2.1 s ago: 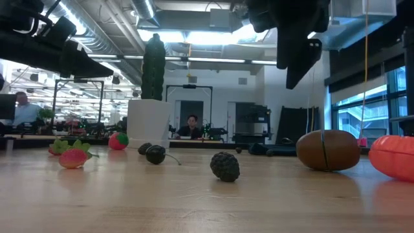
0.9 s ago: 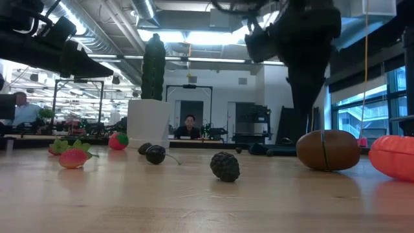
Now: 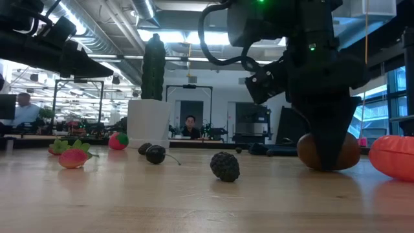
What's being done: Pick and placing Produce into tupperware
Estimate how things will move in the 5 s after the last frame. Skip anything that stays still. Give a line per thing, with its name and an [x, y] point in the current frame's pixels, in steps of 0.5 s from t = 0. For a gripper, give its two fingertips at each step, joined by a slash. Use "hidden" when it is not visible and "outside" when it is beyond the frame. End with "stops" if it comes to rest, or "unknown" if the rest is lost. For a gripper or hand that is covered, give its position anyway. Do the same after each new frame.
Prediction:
brown toy kiwi: [328, 150] [328, 150] [325, 77] hidden hidden hidden hidden hidden hidden hidden hidden
robot's right gripper: [322, 175]/[314, 166] [320, 174]/[316, 168] [319, 92]/[321, 100] outside outside outside outside outside [348, 85]/[354, 105] [353, 125]/[354, 138] [371, 134]/[362, 137]

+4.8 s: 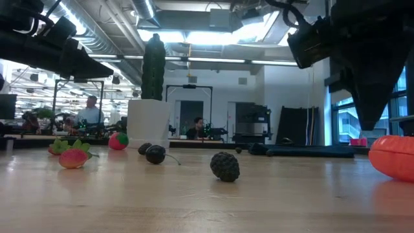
orange segmented toy fruit: [400, 158] [400, 158] [397, 157] [399, 157] [397, 152] [388, 119] [384, 63] hidden hidden hidden hidden
robot's right gripper: [368, 129]/[363, 137] [400, 148]/[373, 148] [413, 162]/[379, 156] outside/[385, 175] outside/[394, 182] [405, 155]/[386, 154] outside outside outside outside outside

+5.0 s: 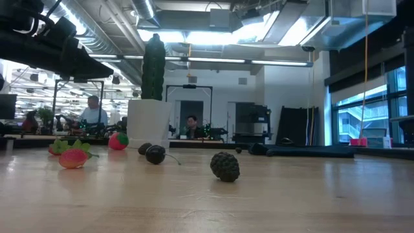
toy blackberry: [225, 167] [225, 167] [225, 167] [225, 167] [225, 167] [225, 167] [228, 167] [234, 166] [239, 165] [284, 117] [346, 52]
robot's right gripper: outside outside outside [269, 69]/[277, 81] [188, 74]/[193, 85] [183, 128]/[205, 142] [207, 153]/[225, 159] [213, 179]/[229, 179] [222, 181]/[228, 181] [238, 117]/[241, 120] [343, 59]/[339, 63]

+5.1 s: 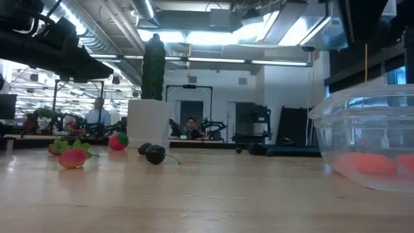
toy blackberry: [362, 35] [375, 78] [393, 107] [394, 136] [396, 157] [396, 161] stops
robot's right gripper: [364, 48]/[358, 54] [377, 95]/[370, 92] [395, 128]/[389, 127] [391, 145]/[389, 145] [383, 136]/[380, 138] [381, 133]/[382, 140] [323, 85]/[335, 103] [266, 98]/[285, 100] [252, 124]/[272, 127] [254, 152]/[274, 151] [255, 162]/[274, 160]

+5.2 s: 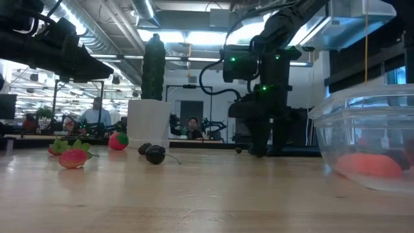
small dark blueberry: [270, 153] [268, 153] [271, 134] [285, 109] [337, 93] [364, 117] [365, 131] [364, 140] [362, 148] stops
robot's right gripper: [256, 162]/[271, 160] [260, 162]/[266, 161] [261, 161]/[265, 161] [283, 112]/[285, 112] [356, 92]/[359, 92] [367, 139]/[370, 138] [378, 142]/[382, 140] [365, 143]/[375, 138] [350, 127]/[363, 126] [263, 94]/[279, 101] [216, 84]/[228, 94]

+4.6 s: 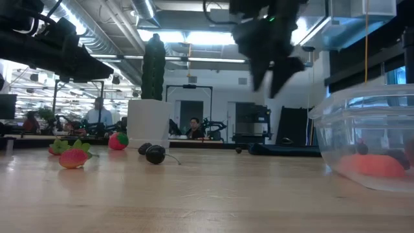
small dark blueberry: [239, 150] [239, 150] [239, 150] [239, 150] [239, 150] [239, 150] [239, 150] [239, 150] [239, 150] [244, 123] [276, 116]
robot's right gripper: [251, 94]/[266, 102] [216, 85]/[228, 94] [216, 88]/[227, 96] [223, 109]/[235, 115] [227, 135]/[240, 137] [227, 147]/[240, 147] [227, 153]/[239, 152] [228, 156]/[236, 156] [232, 160]/[236, 160] [236, 133]/[239, 134] [262, 91]/[264, 93]

